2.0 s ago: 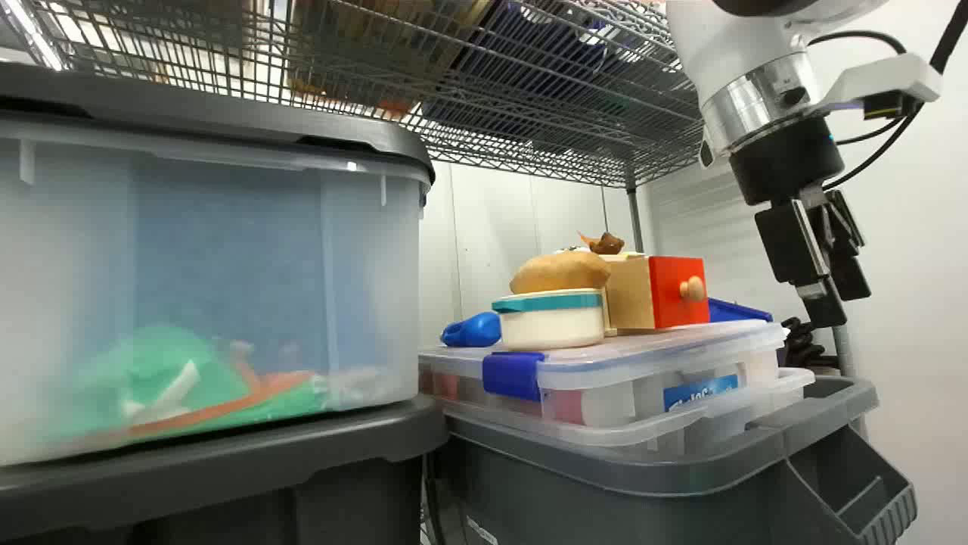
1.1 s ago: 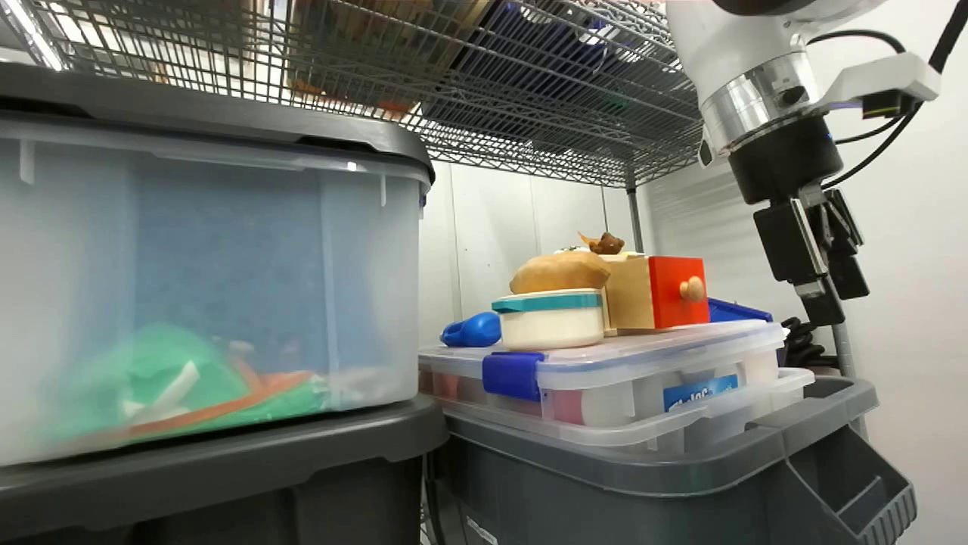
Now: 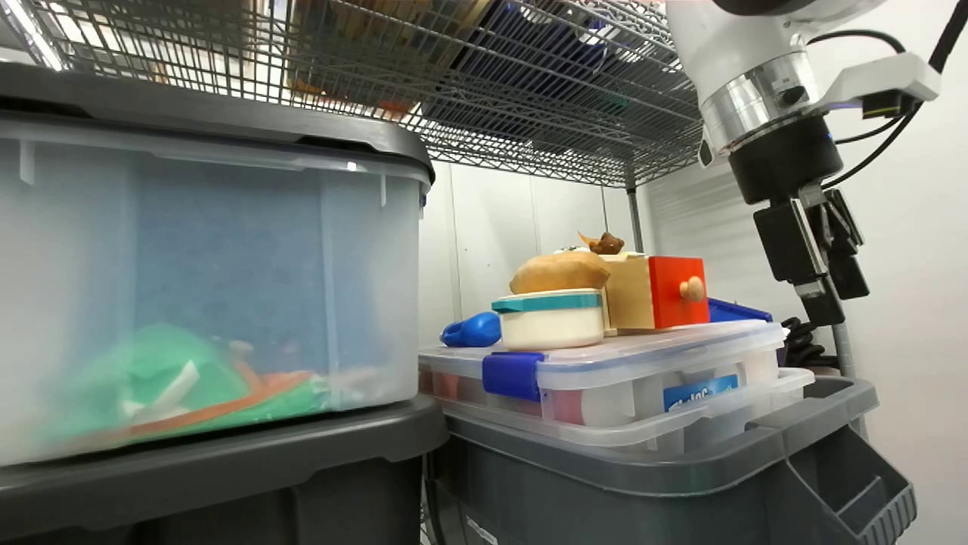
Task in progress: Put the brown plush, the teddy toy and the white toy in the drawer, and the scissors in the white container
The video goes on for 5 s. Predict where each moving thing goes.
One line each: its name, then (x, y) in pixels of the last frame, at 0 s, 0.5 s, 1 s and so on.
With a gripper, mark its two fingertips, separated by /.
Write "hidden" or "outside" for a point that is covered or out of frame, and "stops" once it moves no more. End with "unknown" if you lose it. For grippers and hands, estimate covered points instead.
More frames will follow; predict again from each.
gripper: (852, 299)/(827, 323) (854, 299)/(827, 324) (864, 288)/(827, 311) (849, 268)/(800, 282) (789, 260)/(735, 260) (696, 254)/(646, 252) (659, 239)/(610, 235) (639, 235)/(591, 228) (624, 248)/(578, 243) (621, 280)/(577, 279) (604, 288)/(582, 288)

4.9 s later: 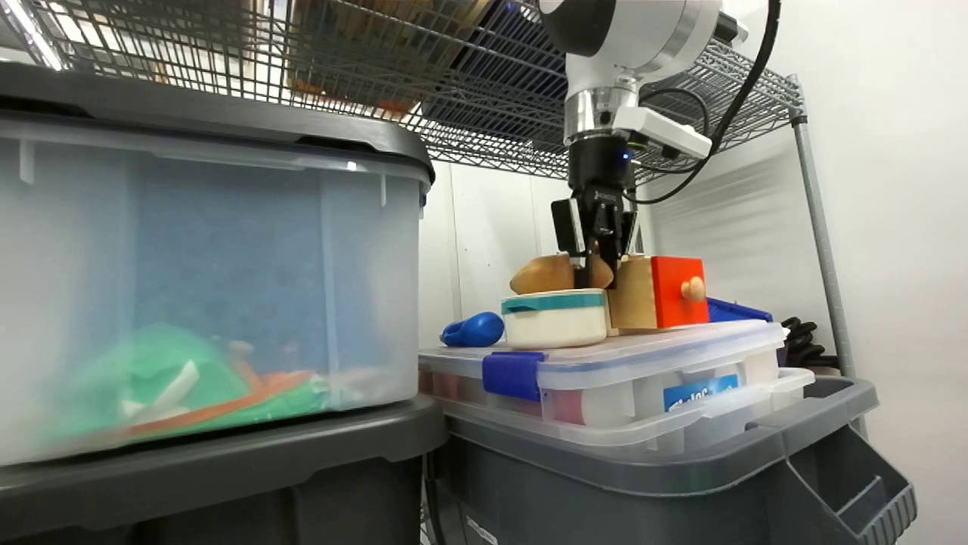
brown bread-shaped plush: (561, 276) (556, 271) (554, 251) (580, 210) (619, 189) (661, 158) (714, 141) (754, 153) (773, 177) (775, 181) (761, 191)
gripper: (606, 288)/(581, 288) (590, 285)/(584, 285) (584, 263)/(579, 262) (621, 215)/(616, 214) (657, 190)/(652, 190) (710, 155)/(705, 156) (759, 136)/(753, 137) (803, 145)/(797, 146) (824, 167)/(818, 167) (826, 168)/(821, 169) (809, 178)/(804, 179)

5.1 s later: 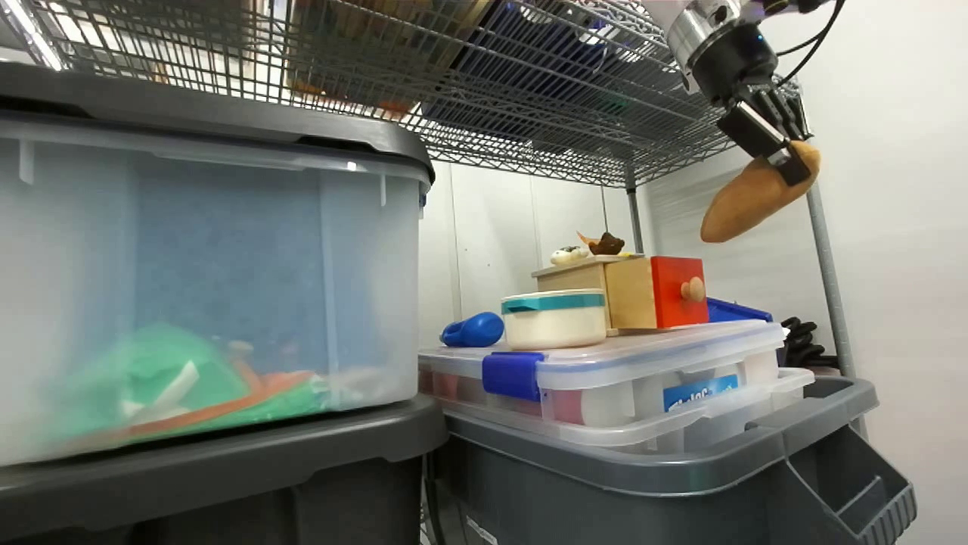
brown bread-shaped plush: (759, 192) (745, 205) (735, 212) (724, 205) (721, 211) (717, 217) (705, 220) (709, 227) (732, 257) hidden hidden
gripper: (806, 180)/(801, 181) (787, 194)/(783, 196) (777, 202)/(772, 203) (765, 194)/(760, 196) (760, 201)/(756, 202) (757, 206)/(752, 208) (742, 212)/(738, 213) (743, 208)/(735, 212) (745, 192)/(716, 203) (743, 179)/(705, 192) (741, 173)/(703, 187)

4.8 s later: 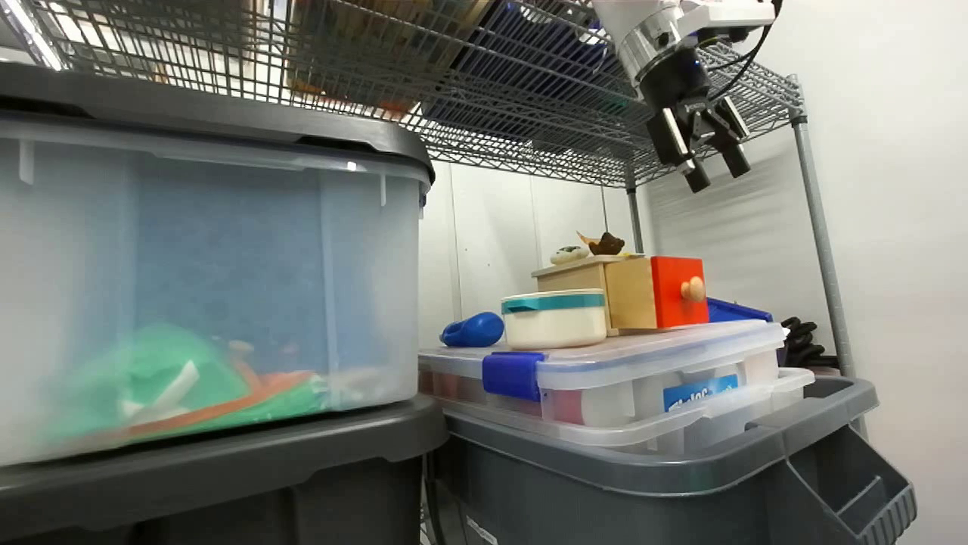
gripper: (741, 175)/(704, 189) (732, 173)/(694, 187) (714, 172)/(676, 185) (707, 175)/(669, 188) (707, 186)/(670, 199) (700, 200)/(663, 214) (672, 216)/(635, 229) (651, 221)/(614, 233) (643, 237)/(606, 249) (644, 239)/(607, 251) (637, 245)/(612, 253)

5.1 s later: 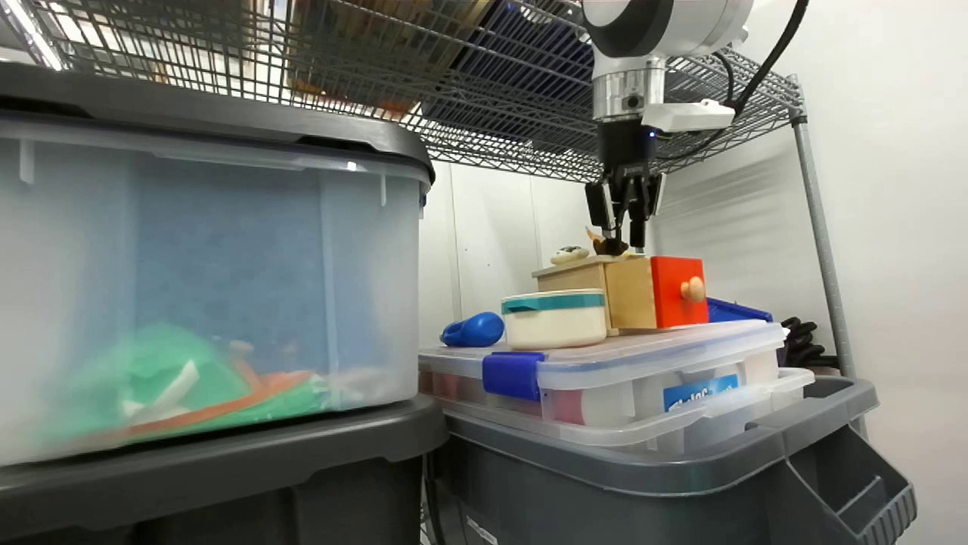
yellow-handled scissors: (626, 253) (635, 251) (642, 252) stops
gripper: (636, 246)/(613, 253) (625, 253)/(624, 254) (626, 253)/(623, 254) (624, 253)/(624, 253) (622, 247)/(620, 248) (629, 239)/(607, 246) (632, 230)/(596, 241) (618, 234)/(583, 245) (606, 246)/(587, 253) (595, 249)/(589, 251) (595, 249)/(590, 251)

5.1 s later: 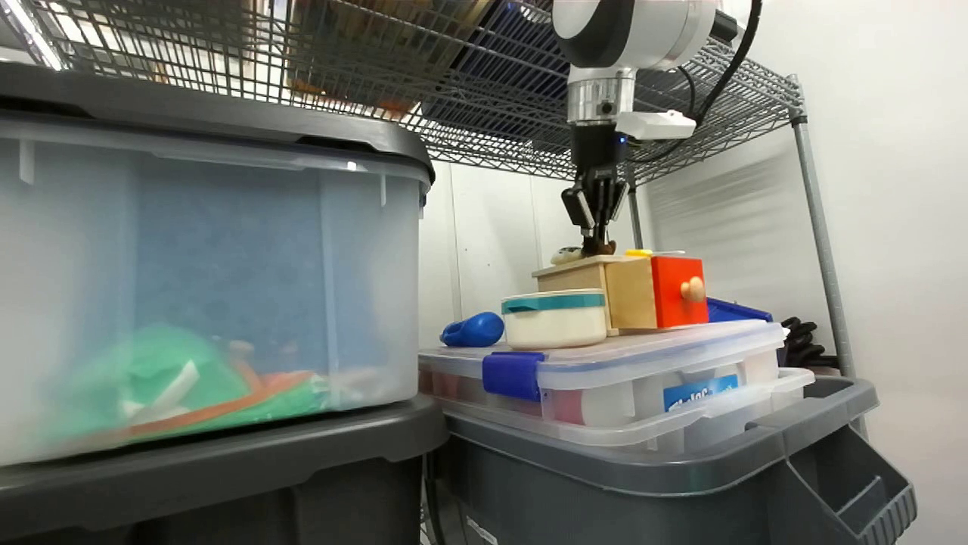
small dark brown teddy toy: (599, 247) (602, 247) (605, 246) (611, 244) (620, 238) (631, 226) (645, 229) (657, 233) (660, 232) (661, 232) hidden
gripper: (595, 249)/(590, 251) (598, 249)/(593, 250) (600, 248)/(595, 250) (607, 245)/(602, 246) (616, 237)/(611, 238) (628, 226)/(623, 227) (640, 225)/(634, 226) (654, 232)/(649, 233) (658, 232)/(652, 233) (660, 223)/(644, 227) (666, 206)/(632, 212)

